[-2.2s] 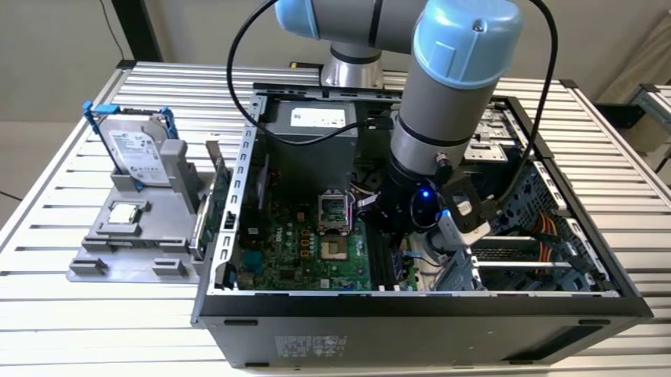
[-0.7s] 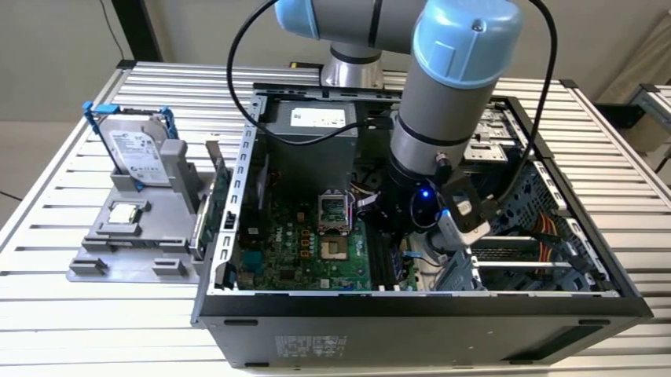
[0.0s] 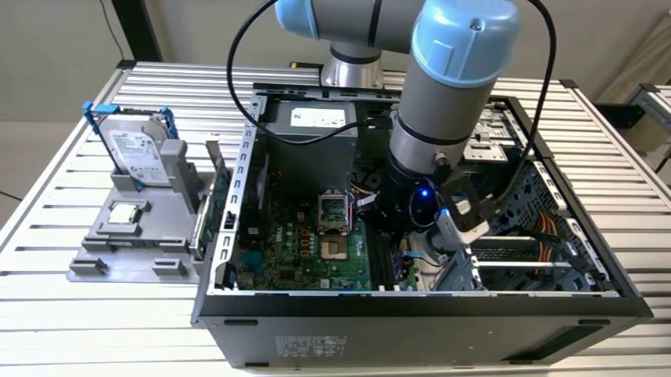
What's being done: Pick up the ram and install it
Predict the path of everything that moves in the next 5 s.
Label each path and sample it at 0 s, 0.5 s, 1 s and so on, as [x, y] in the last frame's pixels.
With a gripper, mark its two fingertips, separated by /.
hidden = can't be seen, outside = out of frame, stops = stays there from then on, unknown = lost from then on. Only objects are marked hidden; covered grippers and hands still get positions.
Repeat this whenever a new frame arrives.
gripper: [392, 243]/[392, 243] [392, 244]/[392, 244] [392, 244]/[392, 244] [422, 239]/[365, 239] [423, 237]/[365, 237] [426, 230]/[367, 230] [400, 233]/[391, 233] stops

